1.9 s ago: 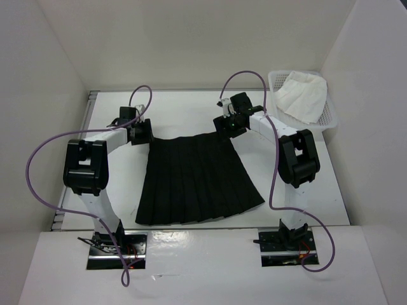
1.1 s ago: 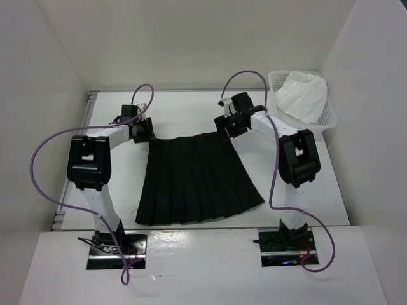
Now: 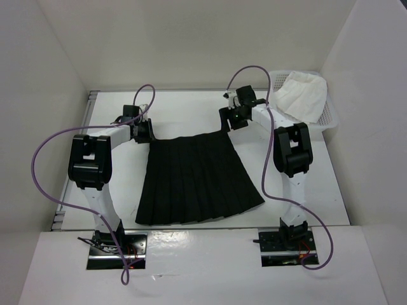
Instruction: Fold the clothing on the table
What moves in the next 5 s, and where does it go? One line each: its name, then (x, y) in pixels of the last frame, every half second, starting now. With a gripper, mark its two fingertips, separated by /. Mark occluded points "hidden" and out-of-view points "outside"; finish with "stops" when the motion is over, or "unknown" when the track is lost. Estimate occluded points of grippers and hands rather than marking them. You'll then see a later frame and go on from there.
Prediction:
black pleated skirt: (194, 180) (194, 180) (194, 180) (194, 180) (194, 180) (195, 176) (193, 166) (196, 162) (201, 170) (205, 181) (209, 194)
robot's left gripper: (151, 141)/(155, 140) (151, 141)/(156, 140) (151, 141)/(156, 140) (153, 141)/(156, 140) (154, 141)/(155, 141) (156, 136)/(156, 136) (153, 122)/(153, 122) (154, 120)/(155, 120) (163, 130)/(164, 130) (164, 148)/(164, 148) (172, 164)/(173, 164)
robot's right gripper: (222, 133)/(233, 129) (223, 134)/(233, 131) (219, 135)/(227, 132) (221, 135)/(225, 133) (222, 134)/(223, 134) (224, 131)/(224, 131) (224, 120)/(224, 120) (229, 114)/(229, 114) (234, 124)/(234, 124) (240, 137)/(240, 137) (242, 160)/(242, 160)

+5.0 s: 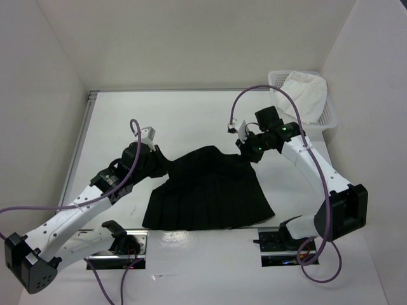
black pleated skirt: (209, 194) (205, 204) (204, 206) (201, 206) stops
robot's left gripper: (172, 164)/(173, 164) (166, 179)/(167, 179) (169, 197)/(169, 197) (157, 213)/(166, 212) (144, 202)/(157, 200) (124, 128)/(145, 123) (119, 122)/(142, 115) (111, 134)/(137, 130) (118, 162)/(142, 161) (116, 164)/(138, 163) (127, 158)/(147, 158)
robot's right gripper: (242, 160)/(242, 160) (236, 188)/(236, 188) (230, 204)/(230, 204) (234, 208)/(231, 198) (244, 176)/(249, 158) (270, 140)/(292, 129) (283, 138)/(307, 136) (282, 138)/(306, 135) (277, 144)/(301, 139) (274, 148)/(299, 140) (274, 148)/(298, 141)

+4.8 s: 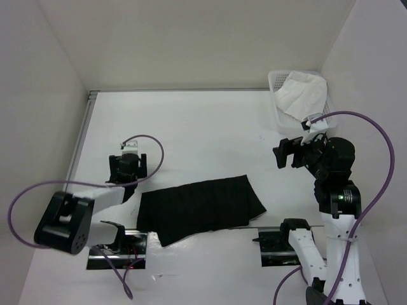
robot's left gripper: (119, 168)/(139, 166) (122, 164)/(142, 165) (116, 165)/(137, 164) (99, 166)/(120, 158) (98, 171)/(119, 163) (92, 184)/(107, 168) (96, 191)/(107, 174) (94, 195)/(104, 176) (95, 195)/(106, 177) (95, 195)/(106, 177) (104, 187)/(120, 174)
robot's right gripper: (274, 148)/(298, 140) (274, 148)/(298, 141) (274, 148)/(298, 141) (274, 149)/(298, 141) (274, 150)/(298, 142) (274, 151)/(298, 143) (273, 152)/(298, 143) (273, 152)/(297, 143) (271, 150)/(295, 142) (280, 147)/(303, 144) (281, 148)/(304, 145)

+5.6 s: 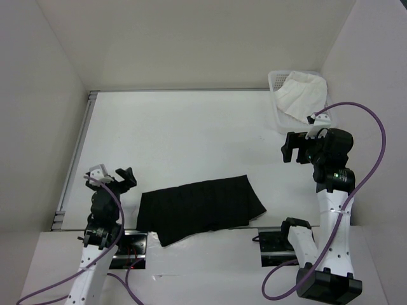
black pleated skirt: (198, 207) (198, 207) (198, 207) (198, 207) (198, 207) (198, 207) (198, 207) (198, 207) (198, 207) (197, 203) (198, 160)
robot's left gripper: (110, 174)/(129, 168) (121, 161)/(141, 173) (127, 169)/(138, 186) (104, 156)/(122, 167) (41, 77)/(78, 83) (104, 148)/(127, 153) (82, 151)/(108, 150) (82, 157)/(107, 155) (81, 154)/(107, 153) (85, 154)/(110, 153) (93, 153)/(116, 152)
robot's right gripper: (283, 148)/(306, 145) (284, 147)/(308, 146) (285, 147)/(308, 146) (283, 148)/(305, 146) (270, 133)/(292, 127) (227, 169)/(242, 154) (203, 187)/(210, 167) (199, 192)/(202, 172) (197, 199)/(197, 188) (196, 186)/(196, 186) (201, 146)/(201, 146)

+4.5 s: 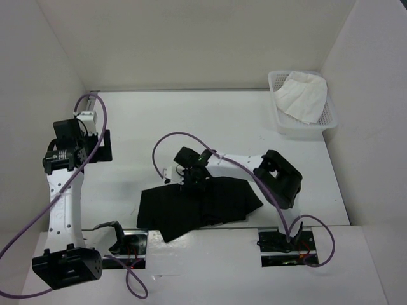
black pleated skirt: (196, 204) (198, 161) (199, 156) (199, 155) (199, 155) (199, 155) (199, 155) (196, 156) (192, 156) (186, 157) (184, 157)
robot's left gripper: (85, 154)/(109, 153) (92, 153)/(115, 152) (99, 151)/(120, 150) (124, 128)/(142, 133) (142, 130)/(155, 134) (148, 135)/(158, 141) (151, 136)/(159, 142) (156, 142)/(156, 142) (149, 148)/(149, 148) (139, 153)/(139, 153) (136, 156)/(136, 156)
robot's right gripper: (196, 189)/(196, 189) (200, 147)/(200, 147) (196, 144)/(201, 128) (229, 118)/(245, 103) (244, 135)/(262, 122) (244, 138)/(263, 125) (245, 141)/(263, 128) (244, 143)/(262, 130) (247, 146)/(264, 138) (245, 144)/(261, 139) (227, 154)/(241, 149)

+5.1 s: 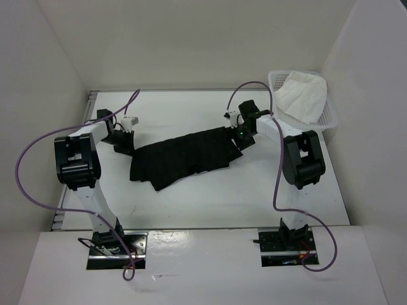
robot's right gripper: (225, 155)/(239, 150) (225, 156)/(239, 151) (231, 152)/(243, 150) (234, 151)/(247, 150) (240, 147)/(253, 145) (235, 152)/(247, 150) (222, 158)/(232, 155) (220, 161)/(223, 160) (222, 162)/(223, 161) (224, 150)/(224, 150) (209, 141)/(209, 141)

